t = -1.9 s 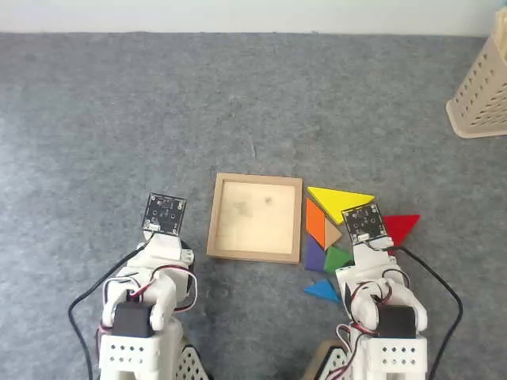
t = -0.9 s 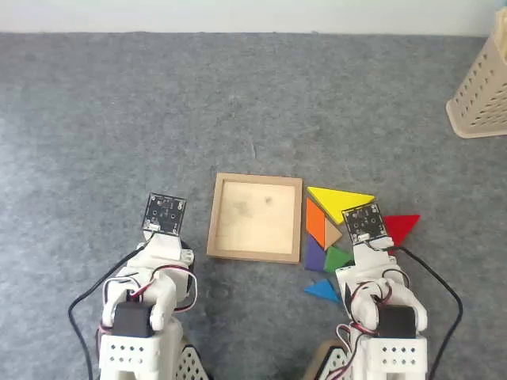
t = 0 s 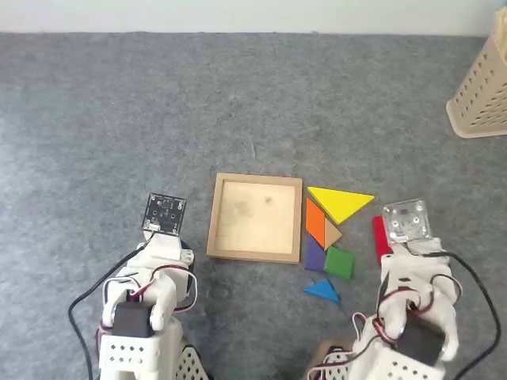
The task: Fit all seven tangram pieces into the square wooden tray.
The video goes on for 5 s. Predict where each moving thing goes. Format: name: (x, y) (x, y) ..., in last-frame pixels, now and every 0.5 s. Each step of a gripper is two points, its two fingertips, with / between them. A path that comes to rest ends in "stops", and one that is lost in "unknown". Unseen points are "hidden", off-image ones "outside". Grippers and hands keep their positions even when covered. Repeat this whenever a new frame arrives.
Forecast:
red triangle: (391, 232) (391, 232) (391, 232) (393, 232) (395, 232) (398, 236) (401, 218) (291, 186) (258, 192) (267, 190) (258, 207)
right gripper: (391, 261)/(398, 260) (398, 212)/(415, 212) (361, 214)/(398, 212) (367, 218)/(402, 218) (372, 222)/(406, 223) (379, 234)/(410, 234) (385, 219)/(412, 219) (283, 195)/(302, 180) (258, 205)/(268, 181) (268, 204)/(278, 179) (263, 210)/(273, 182)

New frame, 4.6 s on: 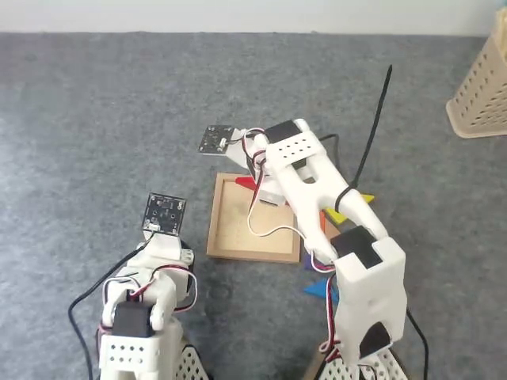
red triangle: (270, 189) (255, 211) (255, 211) (257, 199) (257, 191) stops
yellow triangle: (340, 203) (340, 203) (340, 203) (340, 203) (340, 203) (340, 203) (340, 203) (343, 199) (350, 193) (352, 192) (354, 192)
right gripper: (271, 203)/(281, 178) (261, 211)/(271, 183) (271, 223)/(284, 206) (273, 212)/(284, 198) (280, 198)/(292, 184) (324, 178)/(339, 163) (331, 205)/(348, 185) (333, 214)/(350, 191) (342, 207)/(357, 185) (346, 205)/(360, 183) (349, 204)/(362, 182)

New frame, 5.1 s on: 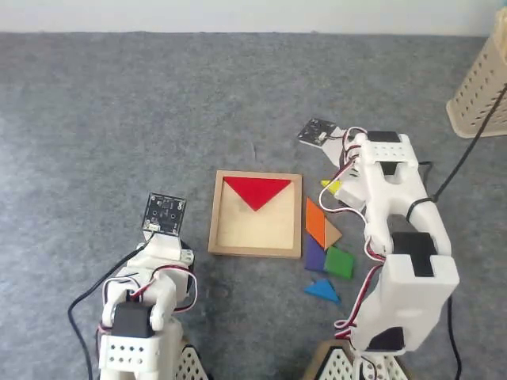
yellow triangle: (354, 192) (350, 202) hidden hidden (355, 209) (357, 217) (357, 214) (356, 211) hidden (361, 217) (320, 209)
right gripper: (349, 203)/(363, 182) (347, 205)/(364, 188) (330, 219)/(349, 196) (335, 222)/(353, 200) (334, 217)/(354, 195) (341, 220)/(361, 199) (349, 228)/(363, 203) (351, 230)/(363, 205) (348, 232)/(362, 209) (350, 226)/(368, 208) (314, 221)/(326, 201)

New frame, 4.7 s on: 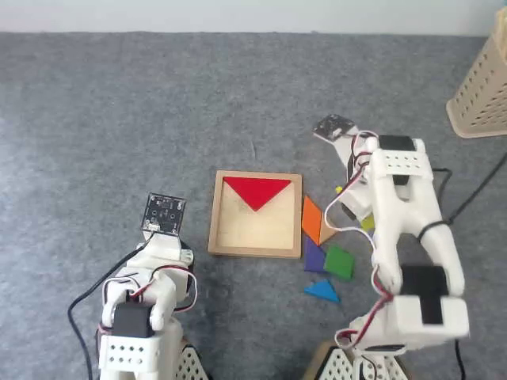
yellow triangle: (366, 206) (290, 211) (262, 207) (248, 208) (236, 207) (238, 204) (239, 202) (239, 202) hidden hidden (244, 211)
right gripper: (353, 216)/(371, 199) (288, 225)/(296, 202) (261, 224)/(265, 199) (247, 222)/(250, 197) (237, 218)/(237, 194) (245, 201)/(245, 180) (251, 183)/(257, 167) (247, 190)/(254, 180) (234, 201)/(242, 193) (221, 213)/(228, 205) (230, 216)/(237, 207)

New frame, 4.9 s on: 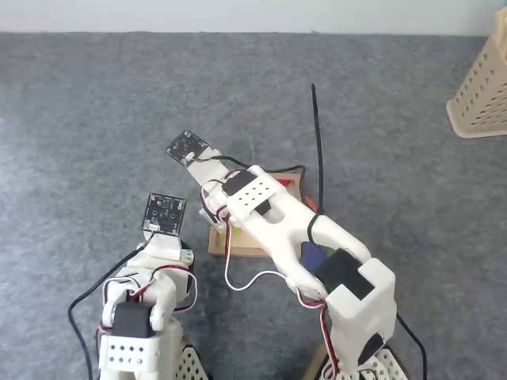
yellow triangle: (244, 211) (245, 211) (246, 211) (240, 215) (232, 214) stops
right gripper: (227, 218)/(233, 209) (246, 209)/(253, 201) (265, 200)/(273, 193) (249, 197)/(256, 190) (236, 198)/(243, 191) (232, 204)/(239, 196) (241, 204)/(248, 197) (254, 204)/(261, 197) (248, 212)/(254, 205) (260, 206)/(268, 198) (315, 212)/(328, 204)

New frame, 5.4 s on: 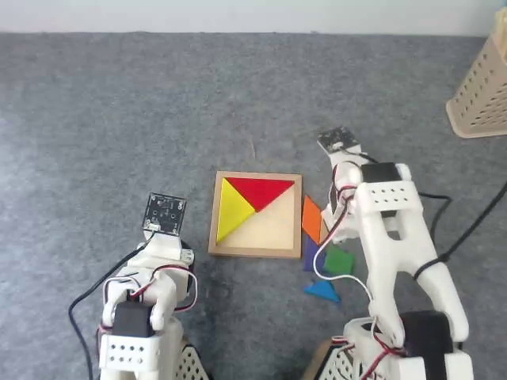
orange parallelogram: (311, 220) (311, 220) (316, 220) (322, 219) (338, 211) (352, 204) (355, 203) (358, 202) (358, 203) (333, 204) (302, 204)
small tan triangle: (327, 230) (327, 230) hidden hidden hidden (355, 229) stops
right gripper: (329, 227)/(345, 221) (305, 225)/(327, 218) (307, 222)/(329, 215) (310, 220)/(331, 212) (328, 210)/(348, 204) (343, 202)/(362, 197) (346, 203)/(363, 195) (348, 204)/(365, 193) (349, 204)/(366, 194) (323, 204)/(342, 196) (292, 204)/(311, 197)

